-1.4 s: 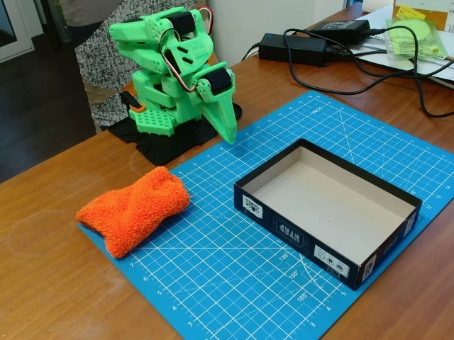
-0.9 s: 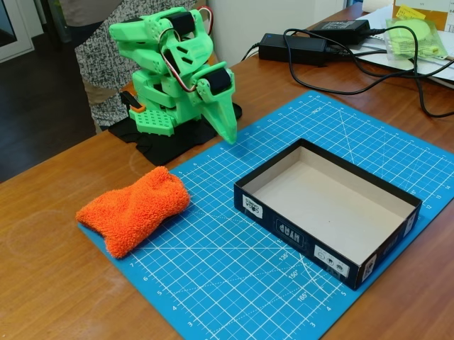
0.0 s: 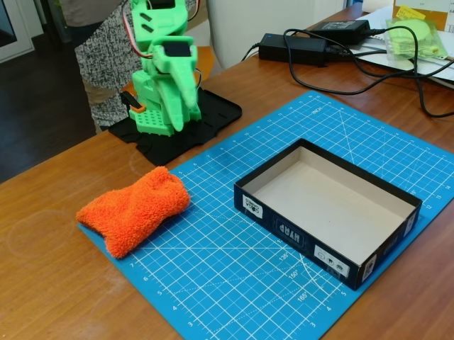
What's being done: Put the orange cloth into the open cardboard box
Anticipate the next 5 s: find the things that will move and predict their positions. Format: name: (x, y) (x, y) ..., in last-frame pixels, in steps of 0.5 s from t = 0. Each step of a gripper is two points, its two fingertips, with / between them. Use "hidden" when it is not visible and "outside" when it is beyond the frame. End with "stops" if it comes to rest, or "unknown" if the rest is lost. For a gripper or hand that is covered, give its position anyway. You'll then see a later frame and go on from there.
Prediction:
orange cloth: (135, 210) (136, 211) (137, 211) (143, 212) (212, 132) (275, 112) (331, 182) (331, 194) stops
gripper: (185, 130)/(195, 118) (173, 164)/(185, 175) (120, 166)/(126, 181) (136, 204)/(145, 220) (165, 146)/(165, 146) (277, 107)/(277, 107) (327, 168)/(328, 169) (325, 165)/(354, 172) (251, 66)/(256, 57) (221, 149)/(221, 149) (215, 151)/(215, 151)

